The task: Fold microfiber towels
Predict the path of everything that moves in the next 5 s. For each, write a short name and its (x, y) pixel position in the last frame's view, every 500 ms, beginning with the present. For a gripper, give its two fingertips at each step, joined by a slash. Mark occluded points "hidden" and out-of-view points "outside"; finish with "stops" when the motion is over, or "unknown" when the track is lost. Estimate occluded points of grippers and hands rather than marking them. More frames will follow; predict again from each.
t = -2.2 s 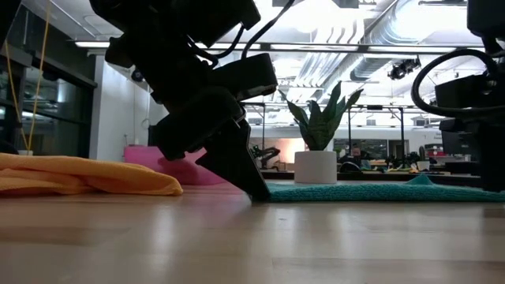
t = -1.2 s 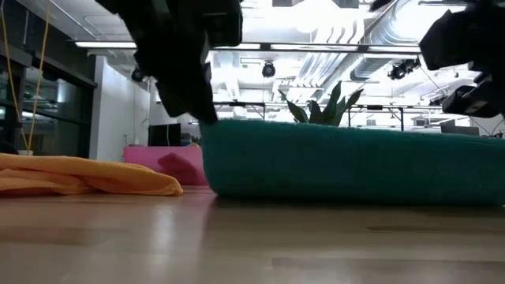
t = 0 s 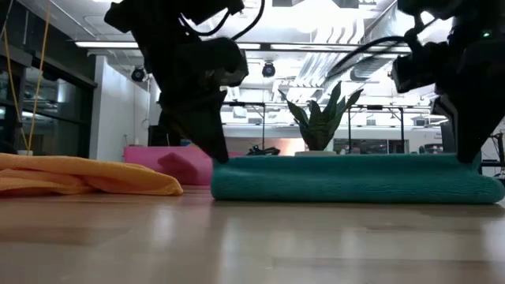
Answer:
teal microfiber towel: (353, 180) (353, 185) (353, 186) (353, 187) (353, 187) (353, 187) (353, 187) (346, 187) (372, 184) (409, 179) (442, 175)
robot's left gripper: (223, 144)/(223, 144) (221, 159)/(221, 159) (219, 160)/(222, 159) (213, 153)/(218, 154) (240, 85)/(243, 71) (223, 80)/(225, 62) (218, 90)/(221, 73) (216, 95)/(218, 78) (215, 96)/(218, 79) (213, 99)/(216, 83) (253, 88)/(256, 77)
robot's right gripper: (464, 161)/(464, 161) (455, 172)/(455, 172) (449, 170)/(448, 170) (441, 154)/(439, 149) (482, 152)/(484, 157) (465, 162)/(487, 182) (462, 173)/(482, 193) (438, 181)/(458, 201) (441, 199)/(443, 201) (476, 166)/(476, 166) outside

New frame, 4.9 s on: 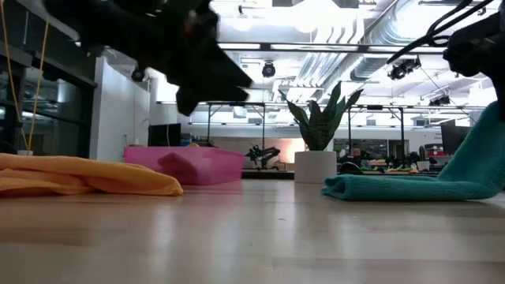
teal microfiber towel: (442, 175) (442, 176) (442, 174) (439, 166) (431, 167) (417, 172) (407, 176) (404, 179) (402, 180) stops
robot's left gripper: (245, 83)/(248, 71) (323, 141)/(324, 140) (335, 177)/(335, 177) stops
robot's right gripper: outside (496, 127)/(496, 127) (485, 126)/(485, 126) (442, 109)/(442, 109) (426, 127)/(426, 127) (384, 141)/(384, 141) (370, 154)/(370, 154) (351, 144)/(369, 157) (372, 112)/(390, 128) (354, 161)/(355, 161) (338, 184)/(339, 184)

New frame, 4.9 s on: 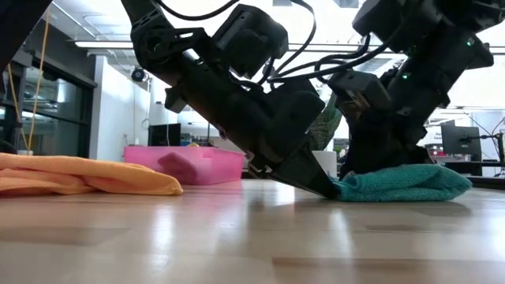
teal microfiber towel: (402, 184) (400, 183) (398, 183) (398, 183) (398, 183) (398, 183) (384, 170) (355, 136) (299, 69) (242, 97) (196, 122)
robot's left gripper: (331, 178)/(331, 178) (326, 178)/(326, 178) (312, 150)/(312, 149) (321, 96)/(323, 92) (350, 138)/(367, 121) (363, 181)/(384, 169) (357, 194)/(364, 192) (345, 122)/(346, 121) (296, 53)/(296, 53) (198, 88)/(198, 88) (200, 110)/(200, 110)
robot's right gripper: (340, 186)/(340, 186) (361, 131)/(361, 131) (434, 108)/(434, 108) (488, 90)/(488, 90) (488, 86)/(488, 86) (487, 85)/(487, 85) (486, 85)/(486, 85) (486, 85)/(486, 85) (486, 83)/(486, 83) (482, 83)/(482, 83) (472, 85)/(472, 85)

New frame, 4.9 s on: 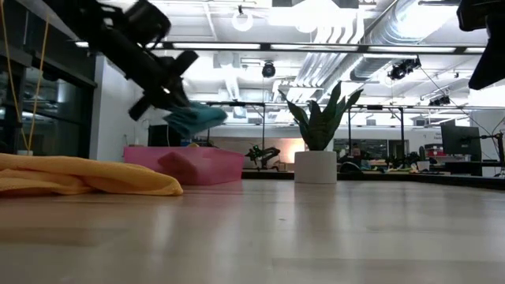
teal microfiber towel: (196, 119) (199, 134) (203, 149) (204, 152) stops
robot's left gripper: (193, 105)/(193, 104) (220, 125)/(220, 125) (219, 142)/(220, 142) (214, 145)/(214, 145) (212, 147)/(220, 142) (205, 121)/(218, 113) (225, 128)/(226, 128) (219, 147)/(219, 147) (210, 52)/(210, 52) (140, 80)/(140, 79) (103, 135)/(112, 133)
robot's right gripper: (472, 85)/(472, 85) (472, 80)/(472, 80) (472, 79)/(472, 79) (470, 79)/(470, 79) (467, 80)/(467, 80) (467, 80)/(467, 80) (464, 79)/(464, 79) (464, 79)/(464, 79) (425, 58)/(425, 58) (410, 65)/(410, 65) (410, 70)/(410, 70)

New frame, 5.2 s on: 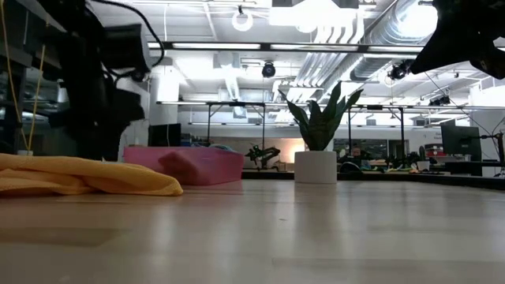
orange microfiber towel: (75, 176) (75, 176) (75, 176) (92, 158) (205, 127) (341, 124) (331, 159) stops
robot's left gripper: (100, 150)/(112, 151) (115, 164)/(128, 167) (123, 164)/(124, 165) (132, 98)/(132, 98) (253, 19)/(253, 19) outside (275, 50)/(275, 50) stops
robot's right gripper: (410, 70)/(410, 70) (412, 70)/(412, 71) (411, 70)/(411, 70) (412, 70)/(412, 70) (413, 70)/(413, 70) (424, 73)/(424, 73) (434, 46)/(425, 68) outside/(459, 123) (468, 189)/(416, 193) (460, 219)/(417, 212) (427, 225)/(417, 221)

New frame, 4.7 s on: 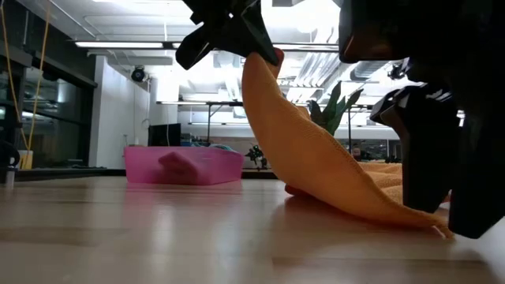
orange microfiber towel: (331, 161) (328, 160) (309, 127) (289, 95) (298, 80) (329, 92) (327, 106) (326, 130) (327, 164) (324, 169) (322, 178)
robot's left gripper: (276, 48)/(276, 48) (275, 49)/(275, 49) (235, 22)/(235, 22) outside outside (266, 9)/(266, 9) (265, 17)/(265, 17) (223, 65)/(223, 65) (151, 156)/(151, 155) (124, 110)/(125, 109) (124, 125)/(124, 124)
robot's right gripper: (451, 230)/(411, 219) (424, 223)/(422, 222) (381, 35)/(381, 35) outside outside outside (398, 3)/(398, 3) (443, 51)/(443, 51) outside outside outside

